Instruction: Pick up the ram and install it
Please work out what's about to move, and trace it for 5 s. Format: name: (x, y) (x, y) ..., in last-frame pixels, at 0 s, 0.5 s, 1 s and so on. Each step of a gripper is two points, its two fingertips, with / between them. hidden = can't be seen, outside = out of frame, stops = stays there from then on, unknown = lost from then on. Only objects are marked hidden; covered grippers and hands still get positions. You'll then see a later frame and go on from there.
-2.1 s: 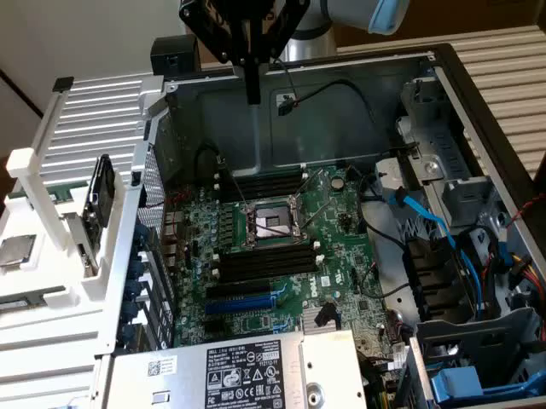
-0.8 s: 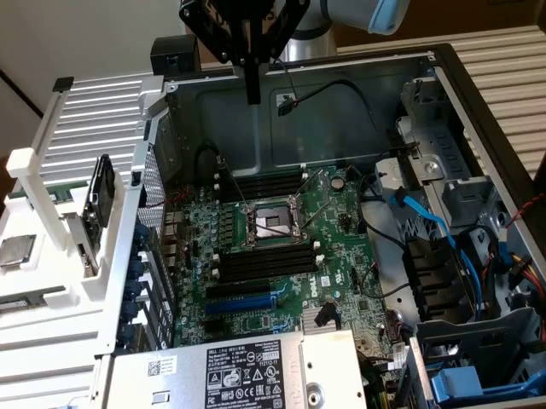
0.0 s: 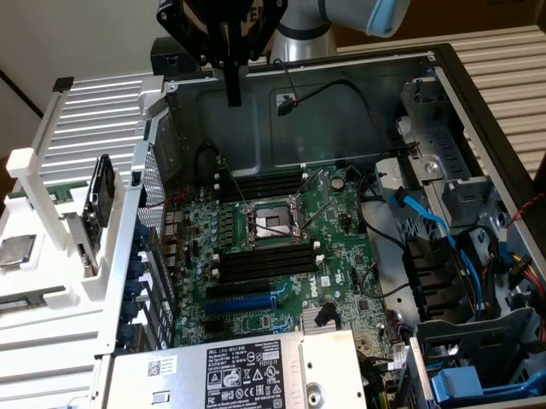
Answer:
black robot gripper: (231, 106)/(238, 106) (219, 107)/(226, 107) (210, 109)/(217, 109) (204, 110)/(210, 109) (198, 111)/(205, 111) (189, 113)/(196, 112) (176, 115)/(184, 114) (158, 117)/(166, 116) (141, 119)/(148, 118) (123, 121)/(130, 120) (103, 123)/(111, 122)

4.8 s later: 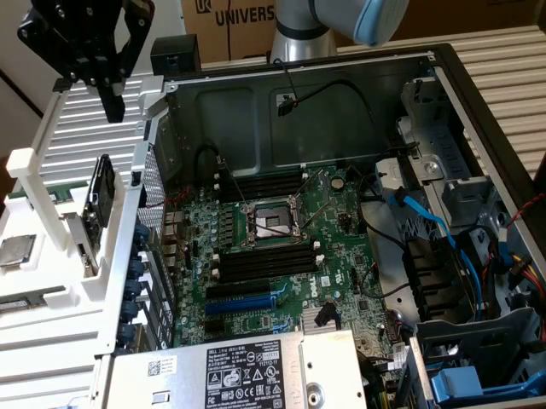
black robot gripper: (112, 122)/(119, 121) (90, 125)/(98, 124) (69, 128)/(77, 128) (47, 132)/(55, 131) (26, 135)/(34, 134) (7, 138)/(13, 138) outside outside outside outside outside

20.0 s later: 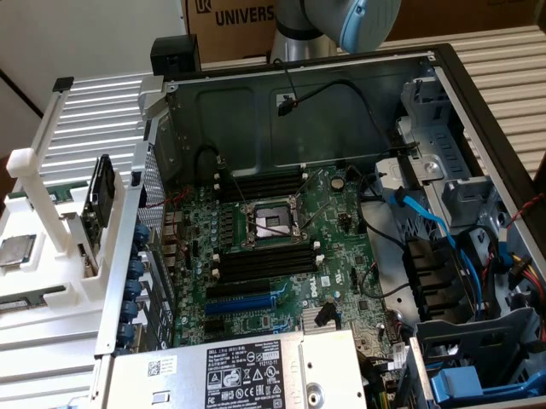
black robot gripper: outside outside (0, 223)/(0, 222) (0, 223)/(0, 222) (0, 227)/(2, 225) (0, 234)/(5, 232) (2, 245)/(9, 243) (5, 257)/(12, 255) (7, 269)/(16, 267) (11, 278)/(19, 276) (14, 285)/(23, 284)

